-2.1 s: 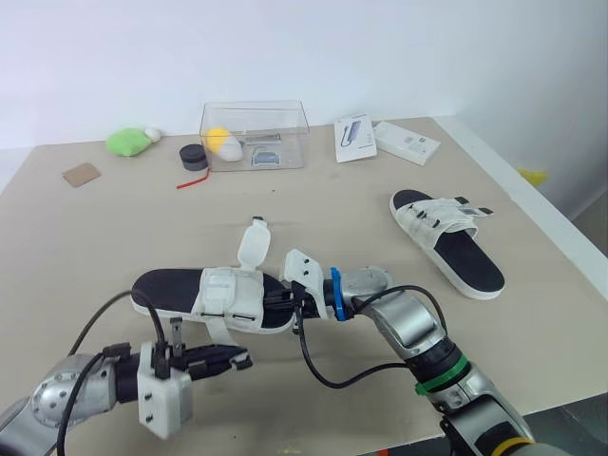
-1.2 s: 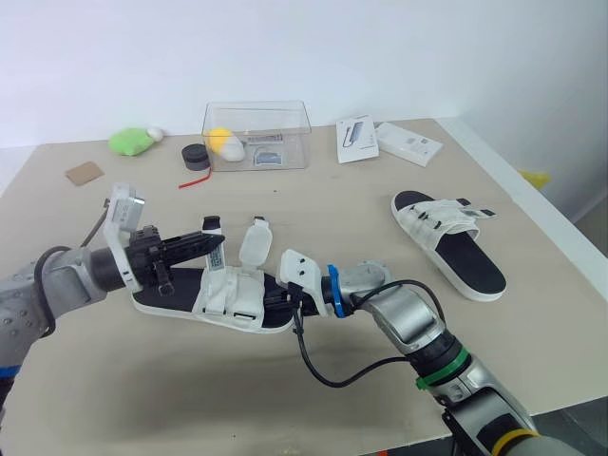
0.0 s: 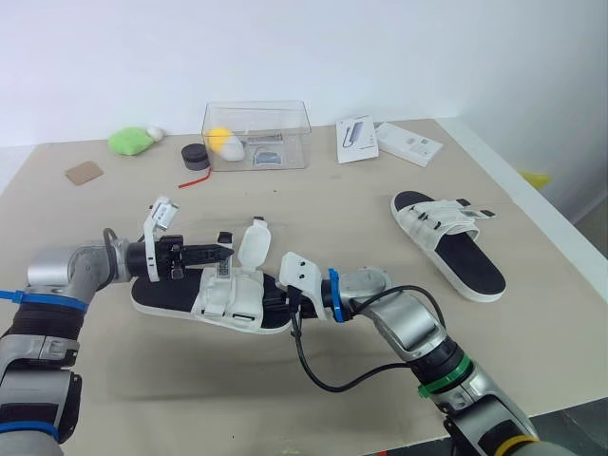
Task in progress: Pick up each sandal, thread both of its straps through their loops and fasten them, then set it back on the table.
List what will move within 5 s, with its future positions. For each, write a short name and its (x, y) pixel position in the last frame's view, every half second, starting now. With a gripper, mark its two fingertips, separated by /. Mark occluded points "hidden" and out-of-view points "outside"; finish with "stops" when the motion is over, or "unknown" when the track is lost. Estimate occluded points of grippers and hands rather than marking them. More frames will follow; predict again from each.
left gripper: (233, 251)/(234, 253) (230, 256)/(231, 257) (229, 260)/(231, 263) (226, 258)/(233, 269) (220, 247)/(235, 268) (221, 227)/(238, 252) (233, 212)/(245, 233) (252, 201)/(255, 213) (263, 205)/(260, 215) (263, 233)/(261, 250) (262, 261)/(261, 286)

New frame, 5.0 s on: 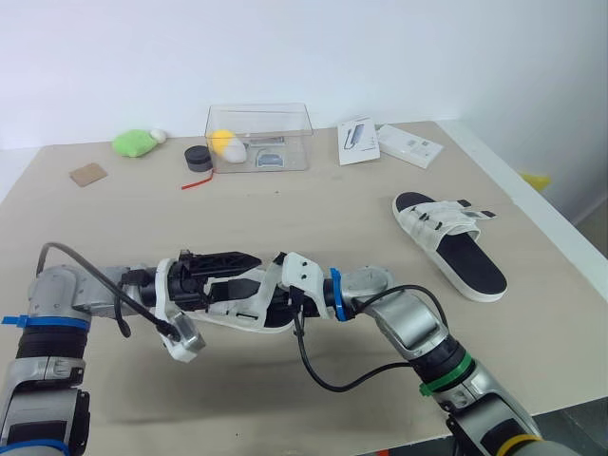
left gripper: (262, 261)/(261, 286) (245, 244)/(250, 277) (250, 224)/(256, 268) (269, 224)/(265, 266) (277, 227)/(269, 259) (277, 221)/(273, 246) (277, 216)/(277, 233) (274, 236)/(281, 250) (276, 266)/(280, 273) (278, 270)/(281, 276) (269, 278)/(271, 283)

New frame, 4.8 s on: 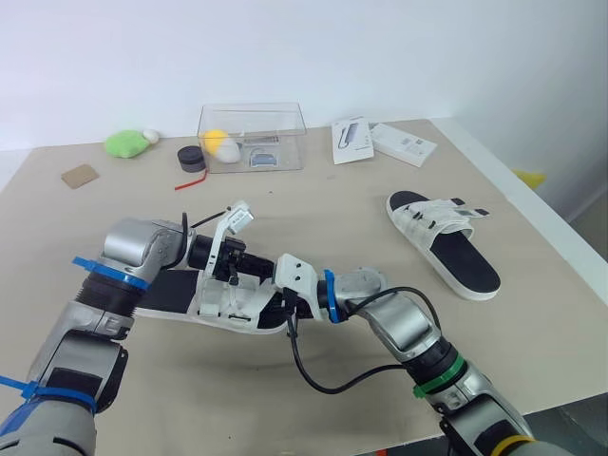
left gripper: (279, 266)/(282, 272) (254, 295)/(254, 300) (240, 319)/(234, 353) (241, 341)/(237, 364) (242, 363)/(240, 375) (242, 363)/(243, 366) (244, 292)/(246, 295) (253, 292)/(254, 294) (249, 304)/(250, 306) (249, 312)/(250, 315) (248, 308)/(250, 315)

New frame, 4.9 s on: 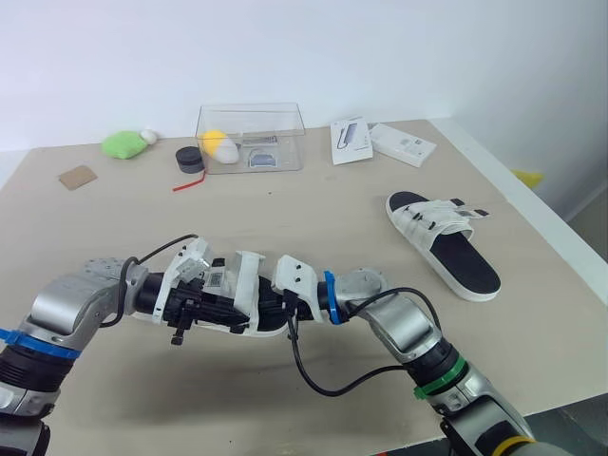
left gripper: (247, 312)/(249, 319) (252, 297)/(253, 302) (253, 285)/(254, 291) (238, 286)/(239, 312) (228, 294)/(230, 335) (227, 317)/(234, 361) (234, 334)/(240, 361) (242, 348)/(243, 352) (235, 370)/(236, 374) (229, 395)/(229, 401) (222, 398)/(222, 417)

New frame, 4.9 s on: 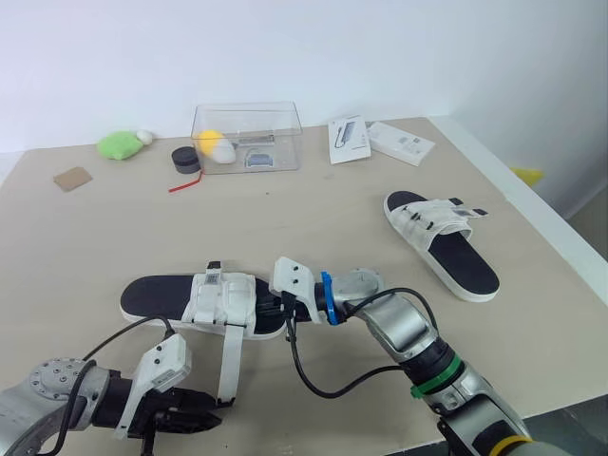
left gripper: (222, 404)/(222, 421) (223, 364)/(222, 393) (223, 323)/(221, 366) (248, 350)/(239, 392) (257, 379)/(252, 392) (256, 328)/(256, 333) (255, 266)/(257, 270) (254, 243)/(257, 246) (250, 251)/(253, 254) (250, 257)/(253, 262) (244, 254)/(251, 274)

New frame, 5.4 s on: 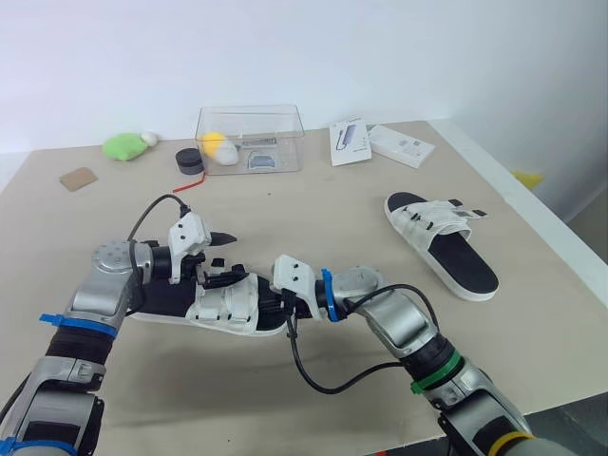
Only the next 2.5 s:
white sandal with black footbed: (207, 303) (218, 302) (225, 302) (214, 297) (161, 272) (108, 246)
left gripper: (237, 238)/(249, 274) (207, 245)/(212, 288) (203, 259)/(200, 297) (223, 274)/(211, 291) (174, 246)/(167, 262) (126, 217)/(122, 232)
right gripper: (251, 312)/(249, 306) (293, 270)/(288, 290) (318, 241)/(312, 280) (315, 229)/(312, 276) (309, 217)/(303, 264) (303, 205)/(294, 251)

